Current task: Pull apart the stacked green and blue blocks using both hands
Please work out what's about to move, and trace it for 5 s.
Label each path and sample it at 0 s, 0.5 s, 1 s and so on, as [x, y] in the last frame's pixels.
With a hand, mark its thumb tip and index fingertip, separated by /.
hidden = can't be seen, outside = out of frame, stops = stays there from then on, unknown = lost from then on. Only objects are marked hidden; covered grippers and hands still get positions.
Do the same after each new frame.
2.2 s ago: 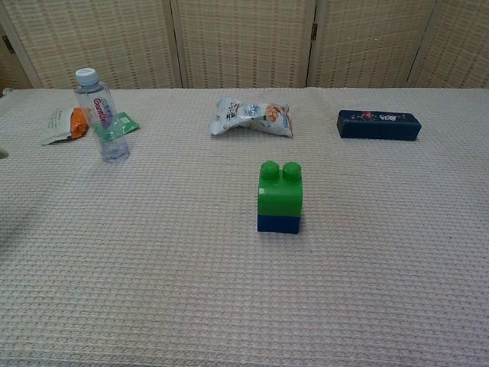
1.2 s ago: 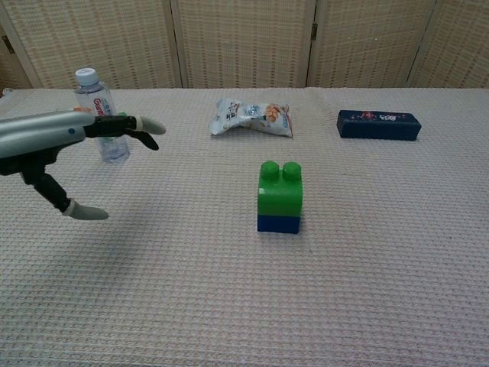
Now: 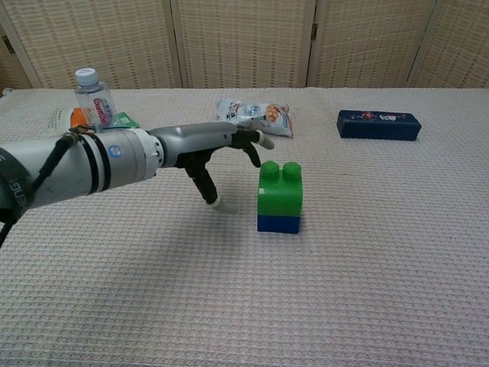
green toy block: [280, 190] [281, 191] [283, 192] [280, 188] [270, 177] [248, 138] [211, 91] [198, 81] [200, 85] [204, 91] [206, 90]
blue toy block: [279, 214] [279, 215] [280, 217] [278, 213] [271, 201] [255, 166] [224, 124] [213, 115] [215, 118] [218, 124] [221, 123]
left robot hand: [220, 205]/[274, 147] [247, 204]/[287, 152] [270, 211]/[293, 161] [275, 207]/[291, 162] [267, 196]/[277, 153] [245, 157]/[251, 109] [208, 111]/[212, 62] [195, 100]/[199, 49] [196, 106]/[200, 53] [200, 111]/[204, 60] [202, 110]/[206, 59]
right robot hand: outside outside outside outside outside outside [463, 179]/[428, 107] [386, 162]/[362, 111] [315, 150]/[300, 108] [261, 138]/[254, 97] [242, 145]/[236, 106]

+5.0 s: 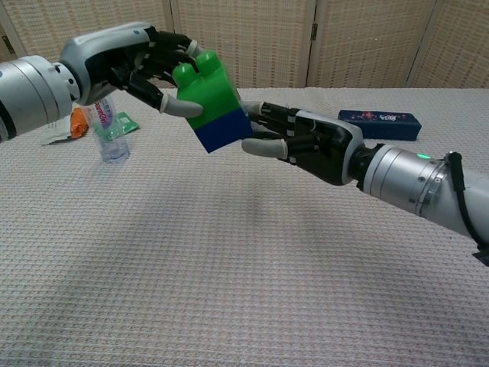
green toy block: [206, 90] [210, 93] [217, 96] [220, 93] [221, 79] [192, 79] [139, 122] [113, 161] [114, 180] [119, 194] [121, 199]
blue toy block: [221, 123] [224, 126] [231, 130] [233, 128] [239, 125] [275, 120] [337, 137] [387, 157] [398, 171] [364, 174] [334, 169]
left robot hand: [202, 110]/[206, 59] [206, 113]/[210, 62] [213, 117]/[218, 65] [216, 114]/[220, 61] [216, 99]/[220, 47] [188, 98]/[193, 47] [134, 142]/[144, 94] [108, 180]/[122, 135] [108, 199]/[123, 155] [107, 203]/[128, 144] [60, 204]/[101, 128]
right robot hand: [242, 145]/[236, 106] [237, 143]/[233, 107] [232, 141]/[234, 107] [228, 139]/[232, 104] [236, 139]/[240, 105] [273, 139]/[275, 99] [337, 158]/[332, 112] [390, 178]/[380, 129] [402, 192]/[393, 143] [406, 198]/[387, 144] [455, 193]/[417, 122]

